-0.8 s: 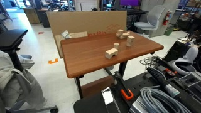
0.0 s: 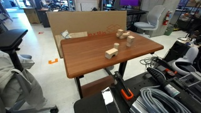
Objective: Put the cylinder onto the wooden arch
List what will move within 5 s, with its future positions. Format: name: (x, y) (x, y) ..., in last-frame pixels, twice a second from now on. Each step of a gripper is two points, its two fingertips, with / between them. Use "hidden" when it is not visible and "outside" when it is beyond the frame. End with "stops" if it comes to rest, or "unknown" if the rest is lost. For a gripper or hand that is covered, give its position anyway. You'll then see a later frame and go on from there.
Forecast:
gripper: outside outside outside outside (142, 11)/(126, 11) (134, 25)/(119, 27) (131, 32)/(118, 35) (126, 38)/(114, 41) (123, 40)/(111, 44) (122, 43)/(110, 47) (120, 46)/(114, 48)

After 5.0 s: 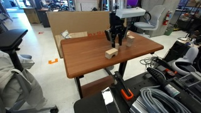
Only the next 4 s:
wooden cylinder: (117, 46) (118, 44) (118, 41) (118, 40) (117, 43) (115, 46) (114, 48) stops
gripper: (120, 46)/(114, 48) (119, 44)/(114, 46) (119, 37)/(114, 38) (119, 41)/(115, 42) (117, 43)/(112, 45) (117, 46)/(112, 48) (115, 47)/(111, 49) (117, 45)/(107, 49) (121, 30)/(108, 34)

